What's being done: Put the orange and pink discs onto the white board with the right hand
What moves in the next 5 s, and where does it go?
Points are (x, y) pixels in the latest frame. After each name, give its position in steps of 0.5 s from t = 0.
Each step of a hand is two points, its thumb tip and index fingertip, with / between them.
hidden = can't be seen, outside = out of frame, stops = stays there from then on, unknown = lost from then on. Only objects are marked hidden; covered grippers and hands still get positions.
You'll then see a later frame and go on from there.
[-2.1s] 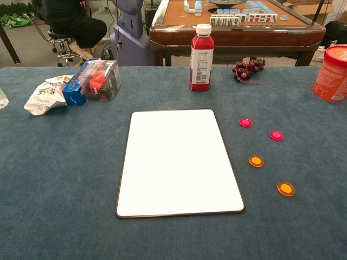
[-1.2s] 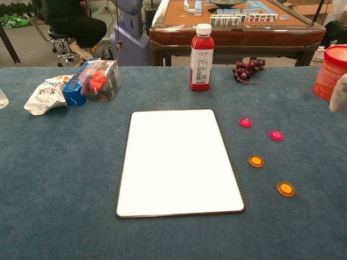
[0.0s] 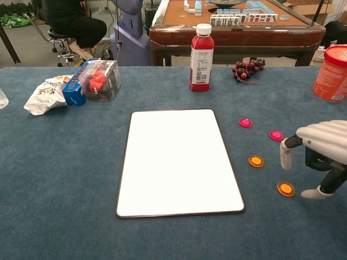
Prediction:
orange disc: (286, 189) (286, 189) (286, 189) (286, 184) (285, 170) (246, 150) (203, 161) (205, 173) stops
white robot hand: (303, 194)/(286, 167) (296, 202)/(280, 175) (290, 200)/(278, 177) (289, 195)/(279, 175) (287, 181)/(280, 161) (248, 161)/(241, 142) (204, 172)/(198, 153) (209, 168)/(195, 142) (253, 164)/(236, 136) (260, 168)/(247, 145) (259, 170)/(250, 151)

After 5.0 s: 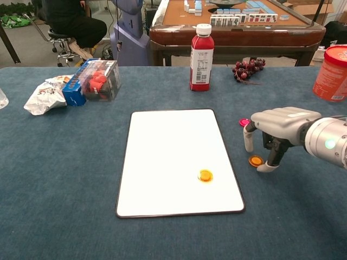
orange disc: (256, 161) (256, 161) (258, 159) (254, 146) (220, 155) (197, 168) (185, 173) (183, 181) stops
white robot hand: (259, 170)/(250, 151) (258, 170)/(250, 153) (259, 168)/(254, 152) (255, 156)/(249, 139) (222, 167)/(214, 147) (198, 179)/(192, 160) (187, 182)/(179, 162) (190, 181)/(176, 153) (226, 157)/(213, 130) (270, 139)/(260, 116) (278, 138)/(271, 120)

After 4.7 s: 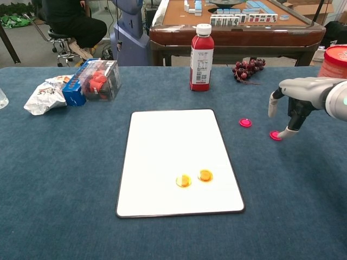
pink disc: (276, 135) (276, 135) (276, 135) (276, 136) (275, 126) (245, 109) (216, 104) (201, 118) (195, 131) stops
white robot hand: (279, 136)/(272, 116) (277, 139)/(271, 122) (276, 141)/(272, 128) (277, 142)/(275, 130) (276, 132)/(274, 121) (246, 115)/(244, 104) (217, 110)/(215, 99) (202, 125)/(200, 113) (197, 127)/(192, 102) (229, 120)/(226, 102) (243, 125)/(241, 113)

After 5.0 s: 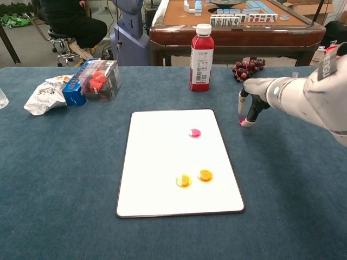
pink disc: (245, 123) (245, 123) (245, 123) (245, 123) (238, 114) (220, 102) (197, 115) (185, 125) (177, 129) (174, 132) (178, 138)
white robot hand: (243, 125)/(241, 113) (246, 127)/(244, 116) (246, 129)/(245, 118) (246, 129)/(246, 119) (239, 119)/(238, 109) (222, 108)/(219, 98) (199, 122)/(196, 110) (187, 131)/(184, 119) (180, 135)/(176, 124) (176, 138)/(172, 124) (180, 141)/(172, 114)

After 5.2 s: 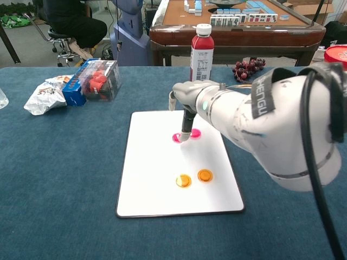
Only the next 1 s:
white robot hand: (181, 140)/(171, 109) (223, 111)/(209, 76) (314, 74)/(296, 31)

